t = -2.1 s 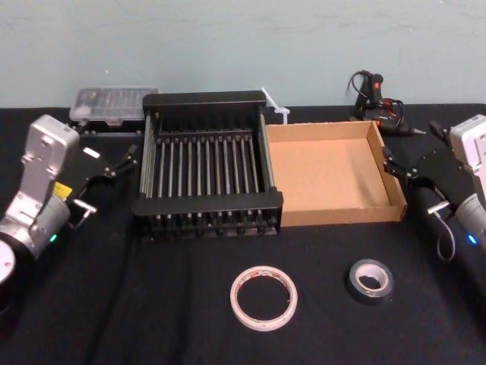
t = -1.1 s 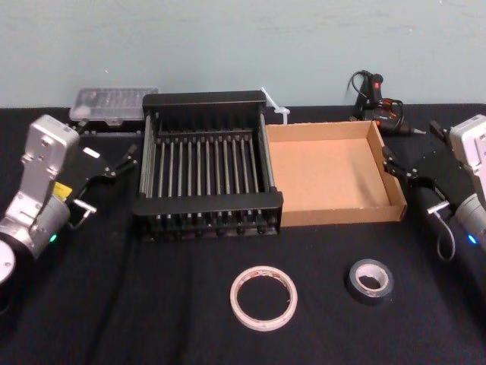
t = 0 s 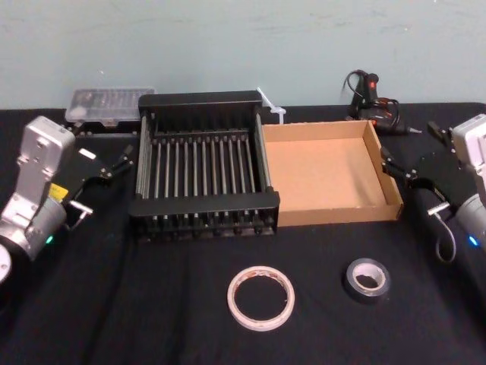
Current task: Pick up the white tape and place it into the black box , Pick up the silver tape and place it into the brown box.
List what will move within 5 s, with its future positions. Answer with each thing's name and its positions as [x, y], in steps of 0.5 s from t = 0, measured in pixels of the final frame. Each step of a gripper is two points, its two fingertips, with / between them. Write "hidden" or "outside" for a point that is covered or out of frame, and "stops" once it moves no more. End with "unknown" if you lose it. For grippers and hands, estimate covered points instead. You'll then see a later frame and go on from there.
robot's right gripper: [388, 150]/[433, 128] [390, 161]/[435, 141] [394, 189]/[438, 168] [391, 223]/[431, 202] [385, 246]/[424, 225] [377, 263]/[414, 241] [374, 268]/[411, 246] [370, 269]/[407, 247] [370, 270]/[406, 247] [375, 265]/[401, 250] [386, 260]/[394, 256]

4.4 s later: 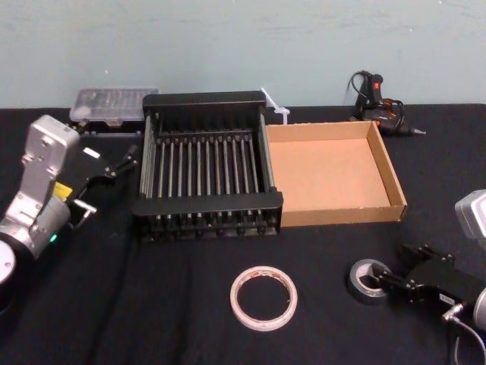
silver tape roll: [369, 281] [374, 279] [380, 276] [377, 272] [378, 252] [379, 235] [378, 220] [370, 202] [356, 189] [347, 174] [345, 163]
robot's right gripper: [374, 266]/[402, 249] [384, 261]/[395, 254] [388, 260]/[393, 256] [386, 255]/[392, 252] [390, 236]/[396, 233] [396, 218]/[402, 214] [394, 206]/[400, 203] [387, 186]/[392, 183] [371, 173]/[377, 171] [362, 160]/[367, 158] [361, 150]/[366, 149]

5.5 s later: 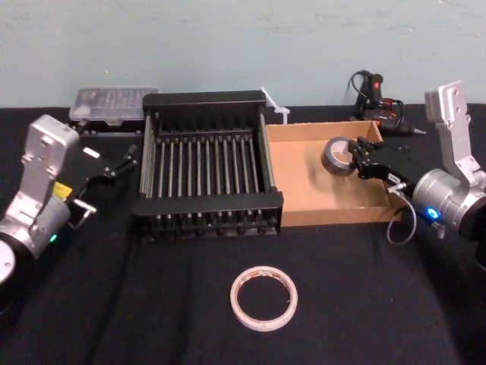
silver tape roll: [340, 157] [340, 157] [336, 178] stops
robot's right gripper: [352, 143]/[357, 142] [351, 144]/[357, 142] [342, 145]/[365, 138] [335, 148]/[372, 136] [337, 147]/[373, 136] [337, 157]/[373, 145] [338, 173]/[374, 156] [337, 190]/[372, 171] [336, 207]/[368, 186] [330, 219]/[361, 195] [311, 239]/[340, 212]

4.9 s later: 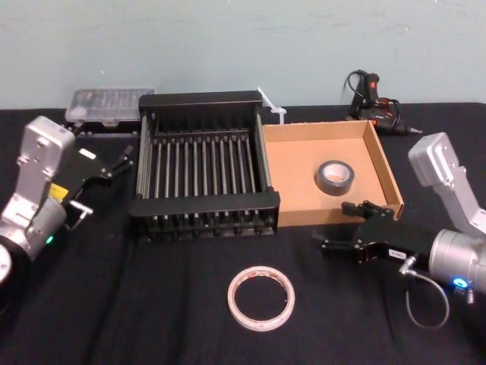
robot's right gripper: [315, 237]/[344, 209] [296, 251]/[325, 222] [284, 264]/[311, 232] [270, 270]/[297, 236] [264, 278]/[289, 242] [263, 282]/[289, 246] [264, 285]/[289, 249] [266, 288]/[291, 252] [266, 287]/[290, 252] [272, 278]/[284, 260] [279, 271]/[282, 267]

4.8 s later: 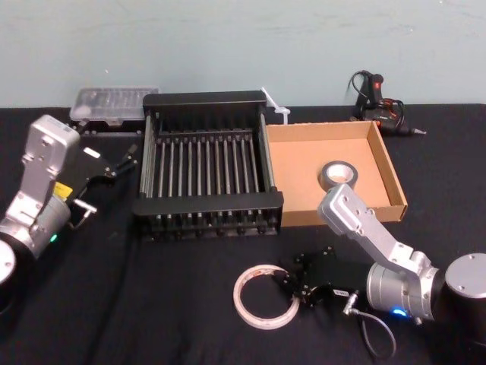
white tape roll: [267, 297] [270, 297] [273, 288] [278, 268] [274, 236] [264, 202] [248, 176] [232, 158] [217, 148] [210, 145] [213, 163]
robot's right gripper: [276, 273]/[282, 265] [279, 271]/[282, 267] [282, 262]/[285, 258] [291, 237]/[294, 233] [293, 210]/[296, 207] [281, 176]/[285, 173] [266, 153]/[269, 151] [251, 137]/[254, 135] [234, 126]/[237, 124] [228, 125]/[232, 123] [224, 126]/[234, 120]

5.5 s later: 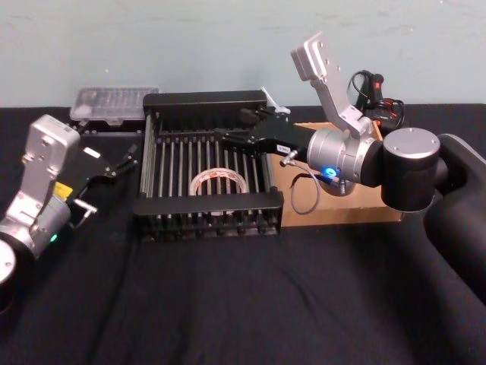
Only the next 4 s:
robot's right gripper: [216, 131]/[240, 115] [217, 133]/[248, 113] [234, 133]/[267, 113] [262, 139]/[298, 121] [299, 140]/[338, 126] [322, 158]/[365, 142] [330, 178]/[373, 163] [332, 191]/[374, 176] [330, 192]/[371, 177]

